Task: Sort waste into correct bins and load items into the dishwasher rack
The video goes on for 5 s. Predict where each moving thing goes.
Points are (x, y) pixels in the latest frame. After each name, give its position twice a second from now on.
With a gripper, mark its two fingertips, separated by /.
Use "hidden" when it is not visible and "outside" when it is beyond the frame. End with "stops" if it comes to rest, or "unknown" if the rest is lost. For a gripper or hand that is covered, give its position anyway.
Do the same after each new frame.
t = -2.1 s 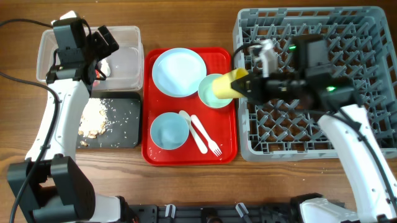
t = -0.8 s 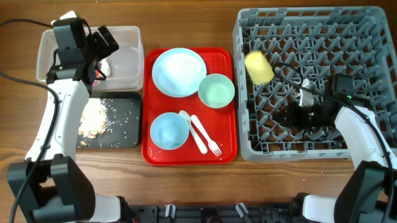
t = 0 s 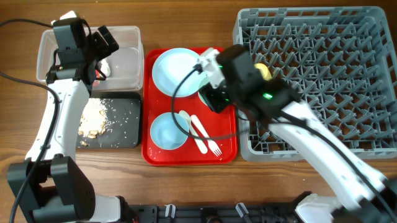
green bowl: (216, 90) hidden hidden hidden (258, 78) (260, 92) (263, 96) stops
robot's right gripper: (201, 91)/(214, 80) (200, 100)/(207, 93) (203, 103)/(207, 100) (189, 98)/(190, 98) (264, 78)/(264, 78) (265, 90)/(265, 90) (269, 91)/(268, 93) (285, 95)/(286, 100) (303, 86)/(305, 87) (279, 106)/(279, 106) (277, 98)/(278, 98)

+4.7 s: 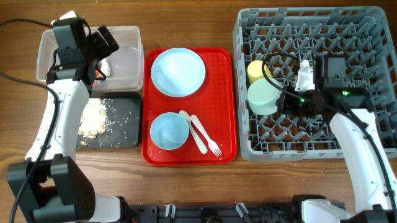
light blue bowl: (169, 131) (169, 131) (169, 131) (169, 131) (169, 131) (169, 131) hidden (159, 128) (161, 128) (198, 91) (257, 28)
robot's right gripper: (277, 102)/(278, 102) (276, 98)/(278, 99) (212, 116)/(218, 109) (165, 151)/(169, 136) (156, 141)/(159, 131) (157, 138)/(160, 128) (152, 143)/(155, 134) (151, 149)/(152, 144) (152, 146)/(152, 146) (162, 110)/(162, 110) (276, 6)/(276, 5)

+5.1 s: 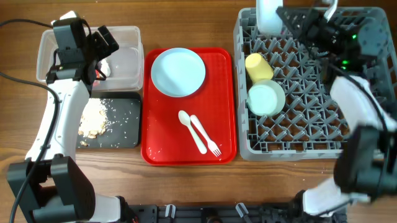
light blue bowl: (269, 15) (277, 42) (290, 57) (288, 60) (287, 63) hidden (287, 63) stops
robot's right gripper: (277, 12)/(277, 12) (288, 35)/(288, 35) (305, 31)/(301, 35) (337, 11)/(332, 16) (277, 4)/(275, 11) (179, 65)/(200, 51) (191, 129)/(197, 125) (191, 141)/(200, 134) (187, 132)/(195, 125) (187, 125)/(191, 121) (201, 126)/(208, 120)

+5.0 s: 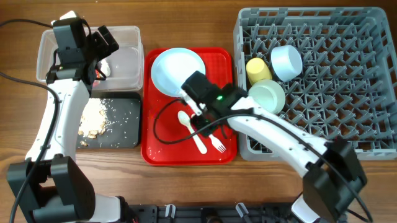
white plastic fork: (209, 133) (206, 133) (209, 134) (210, 134) (210, 134) (244, 126) (279, 118) hidden (282, 121) stops
robot's right gripper: (201, 126)/(208, 120) (217, 146)/(223, 142) (222, 145)/(222, 145) (213, 149)/(223, 144) (216, 148)/(218, 147) (250, 110)/(251, 110) (286, 114)/(288, 114) (244, 98)/(251, 98) (172, 113)/(180, 106) (175, 112)/(184, 105) (174, 111)/(185, 102)

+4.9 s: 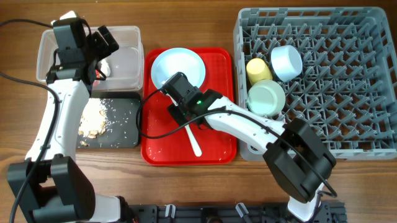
cream plastic spoon: (190, 133) (190, 133) (190, 134) (191, 134) (201, 128) (233, 115) (278, 111) hidden hidden hidden hidden
light blue plate: (179, 72) (179, 72) (179, 72) (179, 72) (179, 72) (179, 72) (179, 72) (179, 72) (179, 72) (183, 76) (188, 85)
robot's right gripper: (174, 111)/(185, 103) (174, 111)/(185, 102) (183, 123)/(193, 114) (179, 133)/(188, 126) (197, 128)/(201, 126) (202, 115)/(204, 114) (291, 102)/(293, 102) (288, 95)/(301, 96) (203, 59)/(203, 59) (190, 83)/(190, 83) (184, 121)/(184, 121)

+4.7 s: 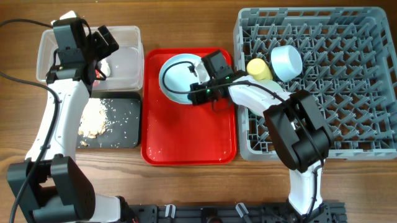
light blue plate: (186, 79) (189, 90) (192, 101) (193, 103) (193, 103) (192, 104) (187, 107) (186, 107) (186, 107) (190, 106) (291, 87)
robot's right gripper: (189, 98)/(189, 98) (185, 117)/(188, 116) (194, 87)/(202, 83) (200, 79)/(211, 74) (205, 89)/(216, 84) (209, 95)/(218, 91) (208, 100)/(212, 98) (207, 100)/(211, 97) (205, 100)/(212, 95) (206, 98)/(206, 98) (338, 59)/(338, 59)

